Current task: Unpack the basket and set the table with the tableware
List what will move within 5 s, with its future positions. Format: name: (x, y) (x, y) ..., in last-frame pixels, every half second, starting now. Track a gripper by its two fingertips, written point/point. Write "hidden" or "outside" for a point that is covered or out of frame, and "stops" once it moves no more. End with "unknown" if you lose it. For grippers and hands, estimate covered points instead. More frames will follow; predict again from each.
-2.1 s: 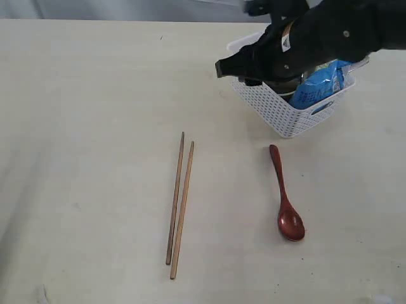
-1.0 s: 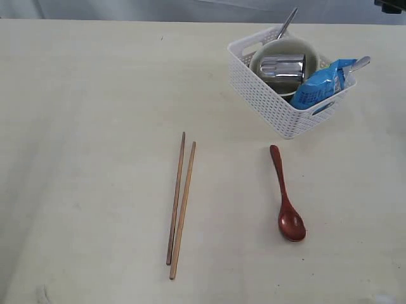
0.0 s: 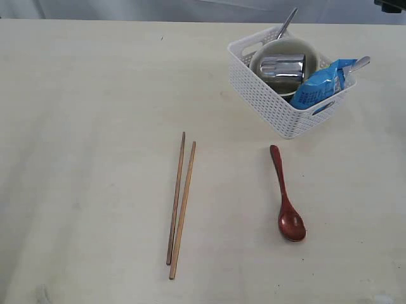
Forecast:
robot's left gripper: outside outside (1, 10)/(36, 2) outside (64, 97)/(105, 107) (110, 120)/(148, 129) (128, 130)/(165, 139) (129, 131)/(166, 139) (131, 130)/(167, 137) (131, 130)/(167, 137) (127, 133)/(164, 141)
robot's right gripper: outside outside outside outside outside (376, 0)/(405, 2) (377, 6)/outside (377, 5)/(405, 7) (378, 9)/outside stops

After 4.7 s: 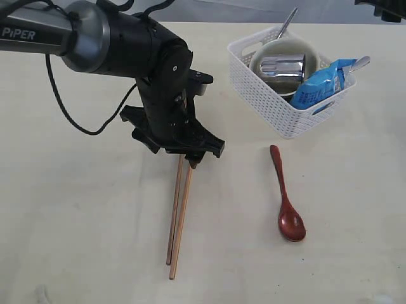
darker wooden chopstick: (176, 198) (176, 198) (176, 198) (178, 196) (180, 194) (188, 190) (200, 187) (212, 184) (213, 184) (228, 188) (244, 191)
lighter wooden chopstick: (183, 210) (183, 210) (183, 210) (182, 208) (182, 205) (192, 203) (209, 201) (226, 199) (226, 199) (230, 200) (246, 203)
robot's left gripper: (131, 130)/(167, 137) (128, 135)/(164, 142) (139, 148)/(171, 154) (156, 142)/(171, 142) (161, 141)/(168, 141) (179, 124)/(180, 124) (190, 107)/(190, 107) (157, 143)/(157, 143) (174, 156)/(174, 156) (195, 161)/(195, 161) (212, 161)/(212, 161)

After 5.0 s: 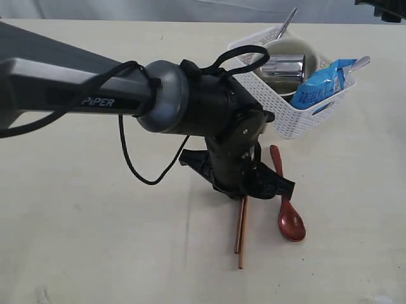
metal fork: (329, 80) (329, 80) (329, 80) (329, 80) (329, 80) (329, 80) (334, 72) (340, 63) (346, 55) (361, 26) (352, 7)
robot's left gripper: (212, 161)/(212, 161) (198, 142)/(198, 142) (116, 53)/(116, 53) (122, 14)/(122, 14) (125, 31)/(125, 31) (125, 39)/(125, 39) (125, 38)/(125, 38) (125, 37)/(125, 37) (125, 37)/(125, 37) (126, 37)/(126, 37) (161, 23)/(161, 23)
robot's right gripper: (378, 10)/outside (378, 10)/outside outside outside (366, 38)/(395, 51) (360, 50)/(386, 66) (351, 58)/(366, 69) (356, 60)/(357, 61) (376, 18)/(377, 18) outside outside

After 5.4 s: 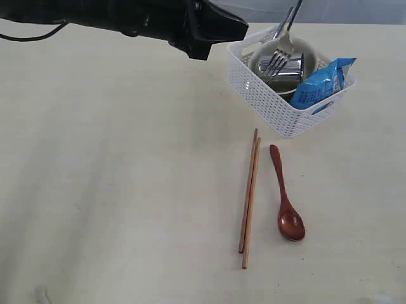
metal fork: (294, 15) (254, 29) (221, 27) (218, 19) (176, 57) (136, 87) (105, 84) (74, 82) (96, 115) (111, 152) (120, 164)
robot's left gripper: outside outside/(203, 5) outside outside (125, 22)/(127, 23) (105, 76)/(107, 76) (14, 62)/(16, 62) outside (86, 105)/(88, 104) (91, 129)/(93, 129) (89, 143)/(91, 143)
robot's right gripper: outside outside outside outside outside outside outside outside (325, 9)/(359, 12) (322, 15)/(355, 18) (321, 17)/(354, 20)

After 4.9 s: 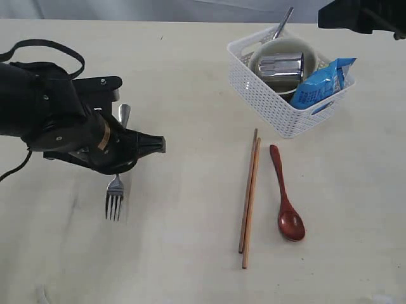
metal fork: (119, 163) (123, 170) stops
robot's left gripper: (94, 144)/(96, 143) (92, 142)/(102, 139) (78, 97)/(89, 97) (75, 35)/(75, 35) outside outside outside (89, 5)/(89, 5) (89, 12)/(89, 12) stops
robot's right gripper: (321, 17)/(354, 20) (320, 18)/(353, 20) (320, 18)/(353, 20) (321, 16)/(354, 19) (323, 14)/(356, 17) (336, 24)/(371, 19) (350, 6)/(387, 0) outside outside (272, 3)/(291, 16) (275, 8)/(277, 9)

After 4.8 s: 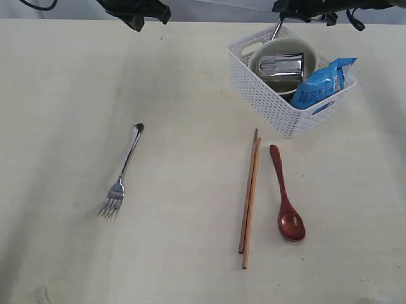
metal table knife: (269, 46) (272, 30) (274, 7) (225, 25) (174, 47) (153, 54) (148, 53) (127, 77) (88, 132) (84, 152) (85, 168)
robot's left gripper: (89, 12)/(89, 12) (89, 12)/(89, 12) (100, 11)/(100, 11) outside (109, 1)/outside outside outside (72, 34)/(73, 33) (65, 99)/(67, 98) (58, 132)/(60, 131) (70, 137)/(72, 136)
robot's right gripper: (273, 7)/(280, 12) outside outside outside outside outside outside outside outside outside outside

